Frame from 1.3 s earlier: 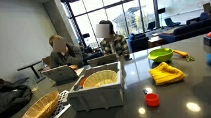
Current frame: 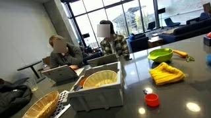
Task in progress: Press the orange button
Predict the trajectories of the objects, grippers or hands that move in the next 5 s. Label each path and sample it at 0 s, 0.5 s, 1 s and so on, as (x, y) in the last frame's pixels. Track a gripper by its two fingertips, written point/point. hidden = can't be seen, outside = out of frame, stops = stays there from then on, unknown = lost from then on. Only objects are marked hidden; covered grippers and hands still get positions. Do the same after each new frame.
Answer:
gripper: outside/(197, 5) outside outside outside outside outside outside outside outside outside outside

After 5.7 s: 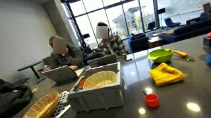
gripper: outside outside outside outside (210, 24)/outside (210, 24)/outside outside outside outside outside outside

